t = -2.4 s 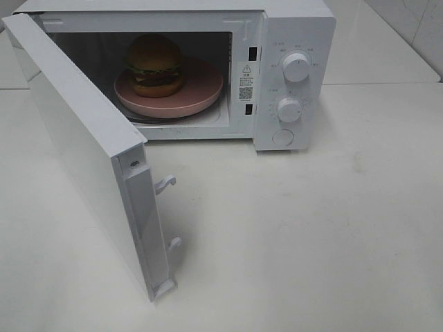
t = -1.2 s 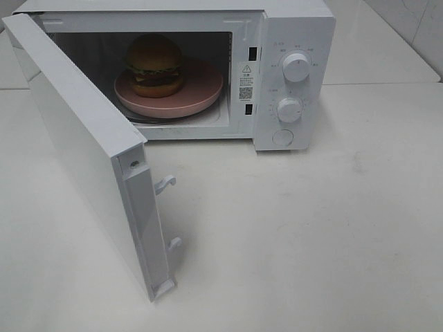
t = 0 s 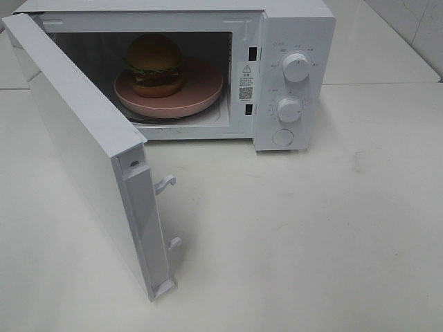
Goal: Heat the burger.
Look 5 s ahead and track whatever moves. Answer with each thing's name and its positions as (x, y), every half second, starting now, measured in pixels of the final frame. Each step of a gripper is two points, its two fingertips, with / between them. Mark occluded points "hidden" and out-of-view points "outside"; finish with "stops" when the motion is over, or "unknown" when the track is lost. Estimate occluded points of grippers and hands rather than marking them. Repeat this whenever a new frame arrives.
white microwave door: (86, 148) (86, 148) (86, 148) (86, 148) (86, 148) (86, 148) (86, 148) (86, 148) (103, 136) (131, 117) (144, 99)
left gripper: outside outside outside outside outside outside outside (42, 96)/(45, 101) (69, 91)/(72, 96) (114, 83)/(118, 87) (155, 71)/(159, 74)

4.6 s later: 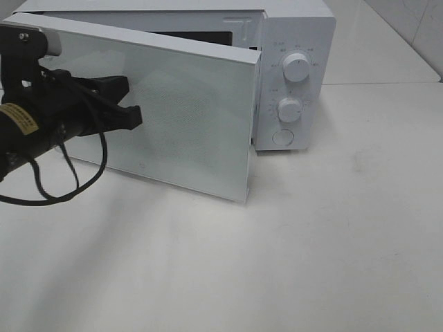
white microwave door: (137, 113) (146, 96) (147, 92) stops
left gripper: (123, 82)/(127, 86) (163, 68)/(167, 71) (192, 63)/(197, 66) (204, 72)/(210, 75) (198, 129)/(204, 132) (165, 181)/(171, 184) outside outside outside outside outside

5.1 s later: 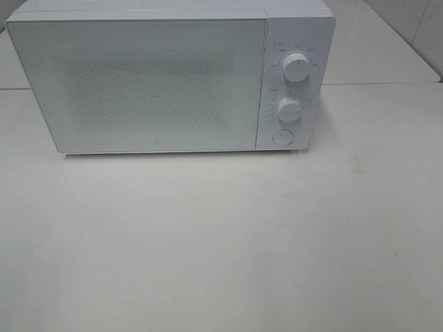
right gripper: outside outside outside outside outside outside outside (395, 70)/(404, 66) (352, 97)/(376, 96) (309, 125)/(349, 126) (284, 130)/(329, 132)

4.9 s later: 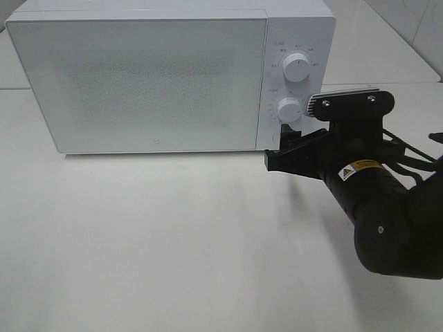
right gripper: (285, 131)/(330, 133) (279, 123)/(323, 124) (272, 114)/(317, 115) (269, 107)/(310, 109) (274, 109)/(305, 109) (277, 109)/(301, 109) (277, 109)/(301, 109) (277, 108)/(301, 110) (279, 104)/(300, 114) (283, 100)/(296, 118) (287, 98)/(291, 121)

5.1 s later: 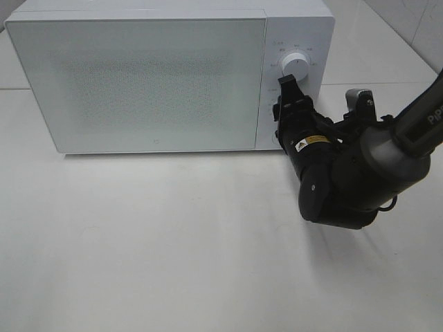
right gripper: (288, 98)/(290, 121) (289, 98)/(287, 121) (291, 98)/(285, 122) (291, 98)/(284, 123) (290, 96)/(282, 128) (280, 95)/(283, 134) (272, 116)/(286, 135) (283, 164)/(291, 145) (321, 200)/(325, 194) (407, 210)/(410, 205) outside

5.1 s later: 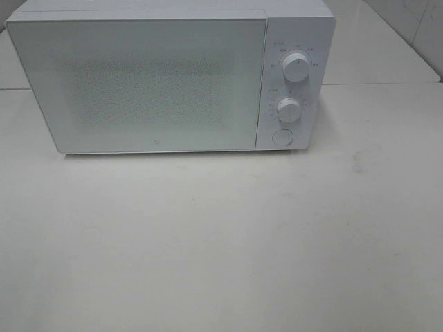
right gripper: outside outside outside outside outside outside (396, 79)/(400, 73) (371, 96)/(375, 91) (347, 112)/(352, 107) (327, 127)/(333, 123) (308, 142)/(314, 138)

